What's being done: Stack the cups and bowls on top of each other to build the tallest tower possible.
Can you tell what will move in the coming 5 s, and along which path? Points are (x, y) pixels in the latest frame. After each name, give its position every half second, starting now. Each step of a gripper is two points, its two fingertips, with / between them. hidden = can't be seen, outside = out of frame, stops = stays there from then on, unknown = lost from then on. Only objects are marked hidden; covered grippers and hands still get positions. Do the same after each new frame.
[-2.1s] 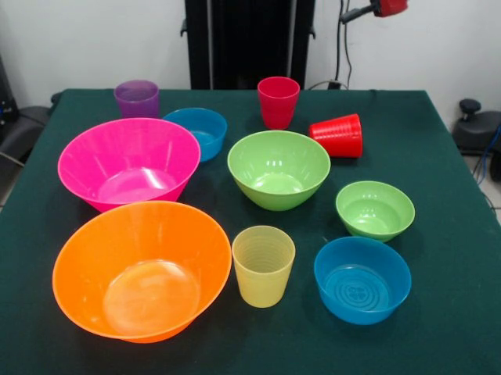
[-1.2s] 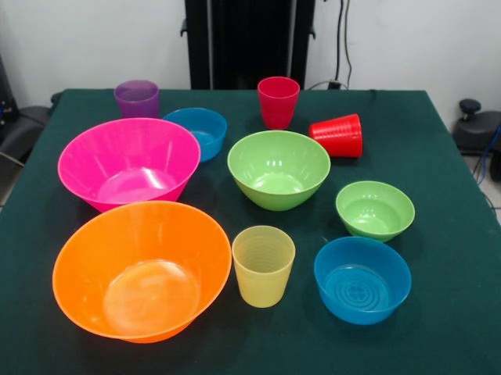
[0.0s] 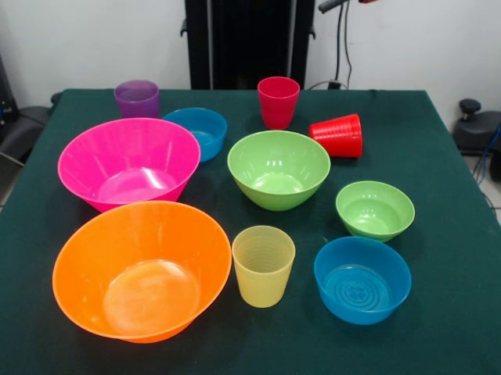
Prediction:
gripper: (318, 4)/outside (323, 13)/outside (336, 10)/outside (356, 12)/outside (381, 17)/outside (387, 24)/outside (388, 33)/(388, 6) (397, 40)/(398, 13) (406, 43)/(409, 15) (405, 56)/(408, 29) (413, 100)/(407, 79)

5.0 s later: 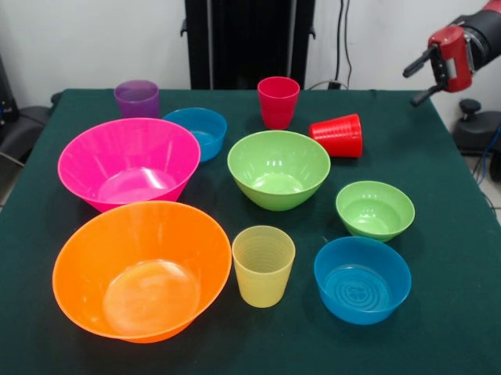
gripper: (412, 97)/(407, 75) (416, 108)/(409, 88) (408, 98)/(403, 77) (400, 86)/(396, 63) (380, 54)/(378, 29) (378, 47)/(376, 21) (376, 59)/(374, 34) (376, 70)/(375, 47) (382, 80)/(382, 57) (390, 86)/(390, 64) (405, 85)/(406, 62)

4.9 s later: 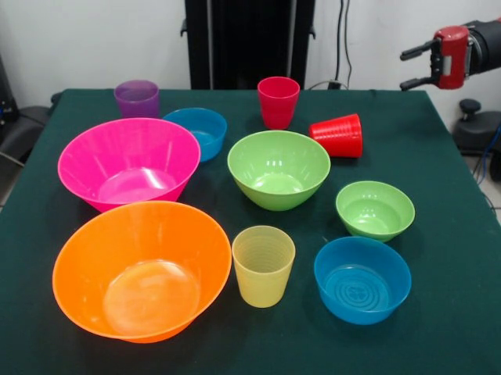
gripper: (400, 85)/(401, 63) (412, 96)/(412, 74) (401, 104)/(403, 82) (385, 109)/(387, 88) (382, 109)/(385, 88) (391, 100)/(394, 78) (396, 93)/(399, 70) (377, 99)/(381, 76) (358, 112)/(362, 91) (347, 115)/(351, 94) (343, 115)/(348, 94)

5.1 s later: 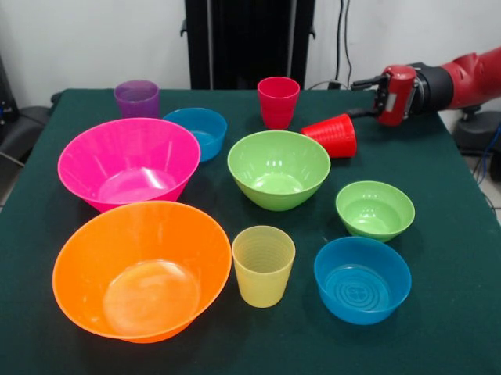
gripper: (345, 113)/(350, 92) (351, 109)/(357, 87) (366, 104)/(371, 80) (375, 112)/(378, 88) (371, 114)/(374, 90) (363, 116)/(367, 93) (362, 117)/(366, 93) (358, 118)/(362, 95) (350, 120)/(354, 97) stops

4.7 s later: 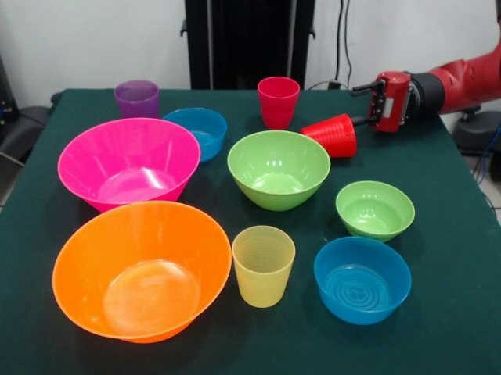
red ribbed plastic cup: (331, 138) (331, 138) (331, 138) (328, 129) (321, 120) (319, 118) (320, 118) (314, 115) (312, 114) (315, 119) (318, 109)
large green bowl: (279, 170) (279, 170) (279, 170) (279, 170) (279, 170) (279, 170) (279, 170) (270, 178) stops
gripper: (347, 121)/(351, 98) (347, 124)/(351, 101) (342, 132)/(345, 109) (327, 119)/(331, 96) (317, 110)/(322, 86) (315, 106)/(319, 82) (317, 105)/(321, 82) (316, 94)/(316, 94) (315, 94)/(315, 94) (315, 97)/(315, 97) (317, 98)/(317, 98)

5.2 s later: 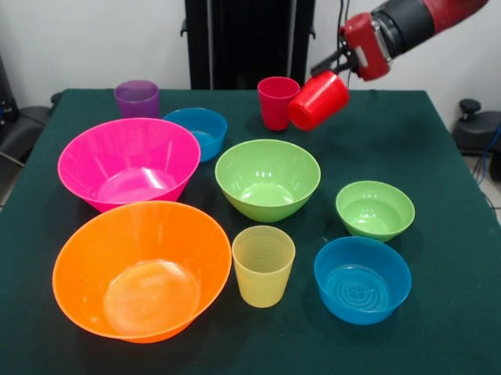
red ribbed plastic cup: (319, 101) (308, 58) (330, 63) (383, 73) (389, 85) (350, 94) (332, 100) (331, 109) (314, 114) (292, 112) (276, 98)
gripper: (314, 81)/(314, 81) (300, 37)/(300, 37) (307, 42)/(307, 42) (366, 55)/(366, 55) (374, 69)/(374, 69) (328, 78)/(328, 78) (311, 81)/(311, 81) (315, 94)/(315, 94) (298, 102)/(298, 102) (270, 93)/(270, 93) (263, 81)/(263, 81)

